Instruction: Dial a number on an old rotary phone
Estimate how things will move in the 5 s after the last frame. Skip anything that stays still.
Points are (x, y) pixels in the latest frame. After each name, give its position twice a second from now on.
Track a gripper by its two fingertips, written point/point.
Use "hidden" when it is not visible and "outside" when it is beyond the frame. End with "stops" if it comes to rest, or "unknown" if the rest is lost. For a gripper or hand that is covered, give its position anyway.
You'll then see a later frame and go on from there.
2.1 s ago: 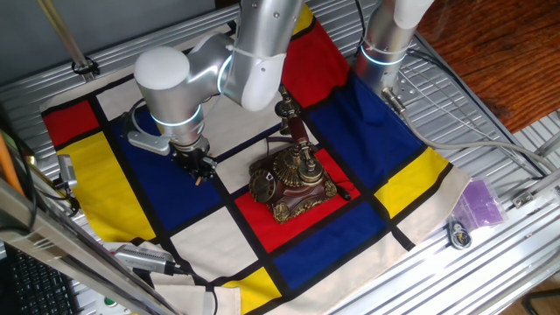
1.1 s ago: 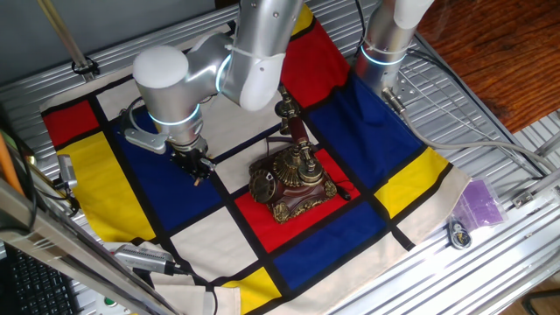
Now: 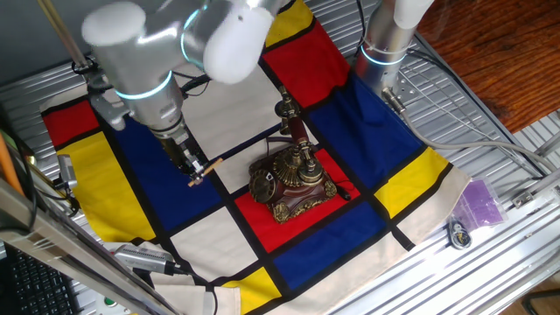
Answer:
thin wooden stick: (206, 171) (222, 181) (229, 186) (234, 186) (238, 186) (238, 186) (238, 186) (238, 186) (242, 186) (249, 187) (251, 187)
gripper: (199, 181)/(198, 180) (214, 189)/(213, 188) (219, 192)/(218, 191) (224, 191)/(223, 189) (228, 193)/(227, 191) (228, 192)/(227, 191) (229, 192)/(227, 191) (228, 193)/(227, 191) (233, 193)/(232, 191) (240, 193)/(239, 191) (241, 194)/(240, 192)

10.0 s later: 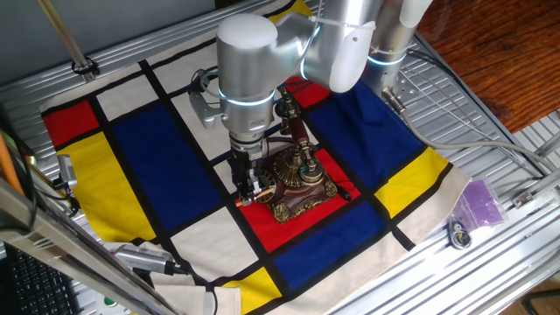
thin wooden stick: (256, 195) (256, 195) (255, 199) (253, 200) (252, 202) stops
gripper: (246, 203)/(245, 201) (246, 204)/(245, 202) (245, 205)/(244, 203) (244, 206)/(243, 204) (243, 209)/(242, 207) (242, 211)/(241, 209) stops

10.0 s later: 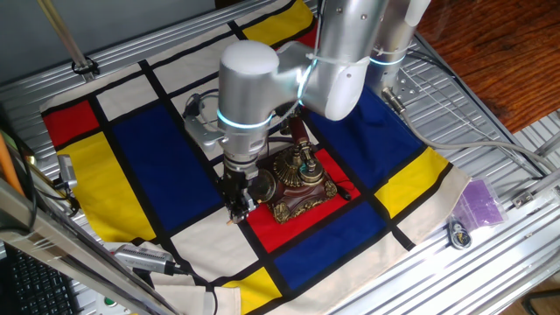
thin wooden stick: (244, 212) (240, 209) (231, 198) (216, 176) (208, 167) (204, 162) stops
gripper: (236, 220)/(234, 219) (231, 217)/(230, 216) (224, 205)/(222, 203) (210, 183)/(208, 183) (202, 166)/(200, 166) (201, 164)/(198, 164) (203, 166)/(199, 166) (205, 166)/(205, 166) (212, 160)/(212, 160) (221, 149)/(221, 149) (220, 138)/(220, 138)

